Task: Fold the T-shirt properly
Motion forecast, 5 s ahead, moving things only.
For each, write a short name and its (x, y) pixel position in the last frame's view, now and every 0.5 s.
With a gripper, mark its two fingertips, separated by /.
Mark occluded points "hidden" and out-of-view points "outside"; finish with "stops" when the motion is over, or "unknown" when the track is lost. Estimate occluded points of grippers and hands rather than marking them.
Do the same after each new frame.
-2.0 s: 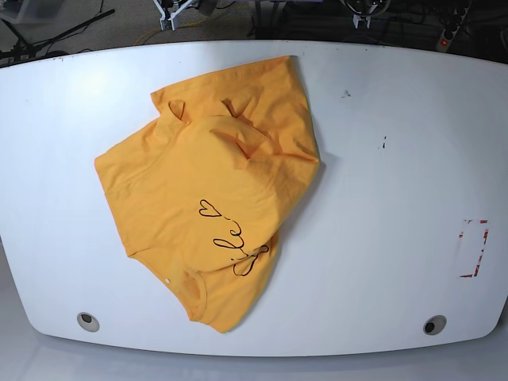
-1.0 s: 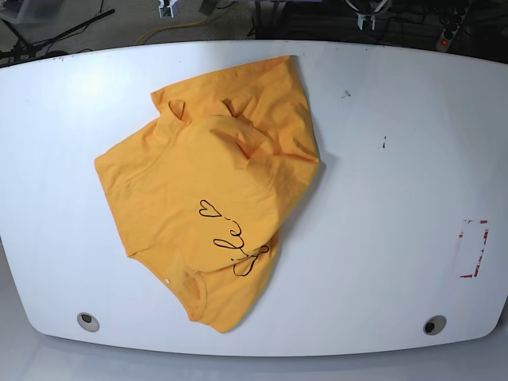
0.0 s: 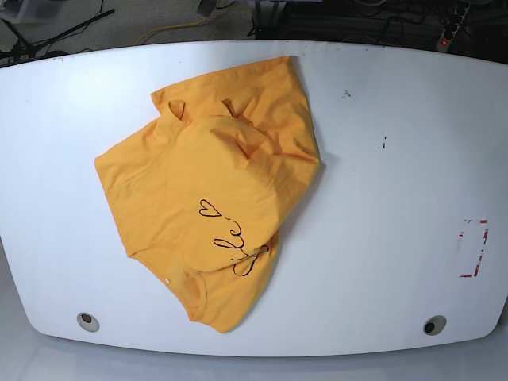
robot's left gripper: outside (415, 17)/(378, 9) (425, 77)/(389, 71) (395, 102)/(354, 88) (354, 117)/(312, 96) (321, 118)/(282, 90) (320, 114)/(284, 87) (322, 117)/(286, 91) (324, 119)/(288, 94) (313, 122)/(286, 103) (296, 119)/(294, 118)
robot's right gripper: outside outside (159, 46)/(145, 48) (153, 87)/(135, 90) (137, 148)/(106, 151) (116, 198)/(85, 199) (108, 215)/(83, 209) (124, 204)/(100, 200) (138, 206)/(123, 203) (130, 198)/(128, 198) (124, 207)/(123, 207)

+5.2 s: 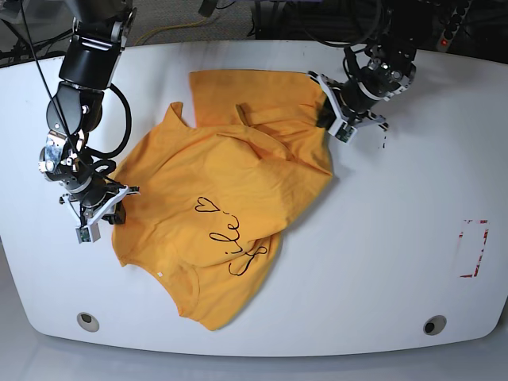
yellow T-shirt: (220, 189) (237, 203) (252, 249) (267, 308) (264, 268) (270, 207) (278, 172) (280, 161) (282, 157) (285, 158) (287, 158)
robot's left gripper: (321, 125)/(319, 124) (353, 172)/(351, 171) (391, 247)/(389, 246) (470, 342)/(468, 341) (446, 284)/(444, 283) (420, 181)/(419, 179) (410, 133)/(409, 131) (415, 130)/(393, 105) (449, 142)/(417, 119) (464, 151)/(431, 130) (494, 142)/(460, 127)
robot's right gripper: (120, 220)/(119, 220) (103, 274)/(102, 274) (101, 342)/(99, 342) outside (89, 319)/(87, 320) (95, 212)/(93, 212) (102, 141)/(100, 141) (122, 113)/(101, 114) (122, 154)/(91, 156) (137, 207)/(109, 207) (159, 235)/(135, 231)

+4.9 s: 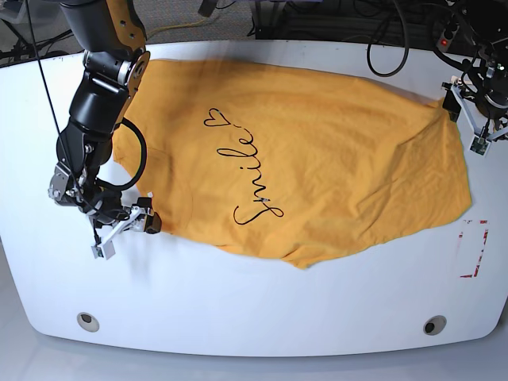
yellow T-shirt: (287, 159) (284, 155) (281, 150) (278, 146) (278, 144) (277, 144) (278, 143) (277, 141) stops
robot's left gripper: (491, 142)/(457, 127) (496, 146)/(461, 132) (493, 142)/(459, 128) (485, 137)/(451, 123) (476, 151)/(442, 137) (477, 150)/(443, 135) (477, 150)/(443, 135) (470, 148)/(437, 133) (492, 163)/(458, 155) (482, 192)/(446, 190) (450, 192)/(417, 193)
robot's right gripper: (154, 231)/(129, 228) (185, 231)/(162, 227) (188, 223)/(186, 223) (167, 189)/(164, 190) (179, 164)/(150, 169) (163, 209)/(137, 211) (189, 209)/(165, 210) (183, 195)/(163, 197) (179, 178)/(171, 180) (176, 178)/(175, 179) (177, 179)/(175, 179)

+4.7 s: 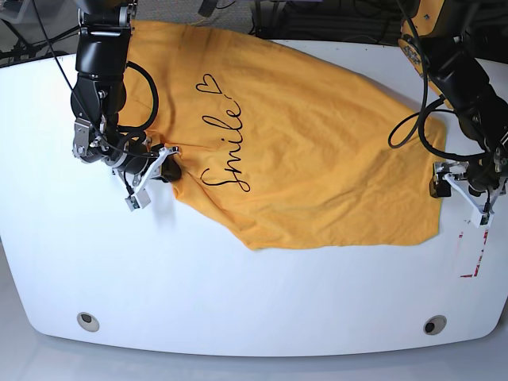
yellow T-shirt: (277, 139) (277, 139) (265, 147) (254, 154) (242, 162) (267, 267) (305, 309) (295, 272) (269, 219) (259, 191) (258, 182)
robot's left gripper: (470, 197)/(435, 198) (446, 194)/(413, 195) (416, 207)/(405, 209) (419, 205)/(418, 205) (430, 242)/(429, 242) (475, 334)/(474, 333) outside (488, 351)/(486, 351) (454, 232)/(452, 231) (435, 146)/(434, 145) (433, 138)/(429, 135)
robot's right gripper: (176, 179)/(175, 179) (177, 179)/(176, 179) (175, 185)/(174, 185) (162, 199)/(161, 199) (141, 239)/(140, 239) (119, 335)/(117, 336) outside (118, 274)/(116, 275) (131, 176)/(130, 177) (139, 143)/(137, 144) (144, 133)/(136, 136)

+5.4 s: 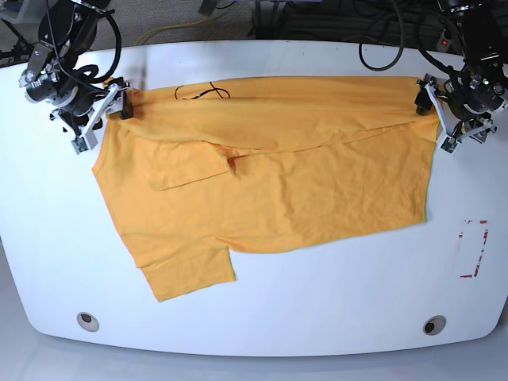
robot's left gripper: (453, 137)/(423, 120) (459, 153)/(429, 138) (432, 119)/(405, 100) (437, 114)/(412, 98) (441, 115)/(416, 98) (443, 130)/(416, 111) (443, 130)/(416, 110) (444, 125)/(417, 106) stops
robot's right gripper: (125, 117)/(99, 124) (114, 102)/(90, 106) (120, 92)/(98, 91) (105, 93)/(90, 93) (83, 100)/(68, 101) (136, 143)/(118, 146) (168, 165)/(149, 170) (175, 167)/(157, 172) (167, 173)/(167, 173) (153, 193)/(152, 193) (146, 215)/(142, 216)

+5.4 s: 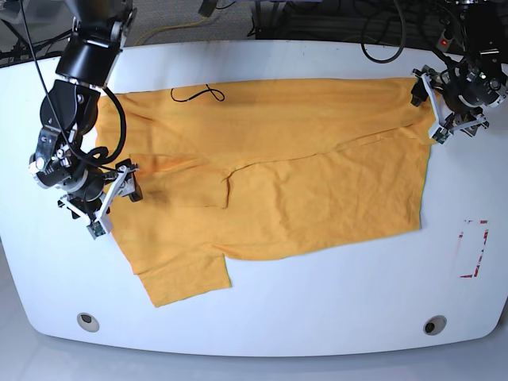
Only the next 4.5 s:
yellow T-shirt: (253, 179) (252, 179) (251, 179) (251, 174) (256, 163) (268, 157) (274, 154) (270, 155) stops
robot's left gripper: (440, 124)/(414, 105) (423, 117)/(396, 100) (429, 113)/(402, 98) (429, 105)/(403, 89) (430, 97)/(404, 81) (456, 91)/(429, 75) (453, 94)/(426, 78) (453, 89)/(426, 74) (455, 96)/(428, 80) (470, 144)/(440, 130)
robot's right gripper: (138, 199)/(111, 209) (101, 146)/(73, 151) (103, 112)/(77, 115) (105, 102)/(100, 102) (111, 82)/(85, 88) (133, 103)/(107, 111) (186, 106)/(169, 113) (146, 114)/(129, 118) (116, 129)/(99, 132) (106, 165)/(87, 168)

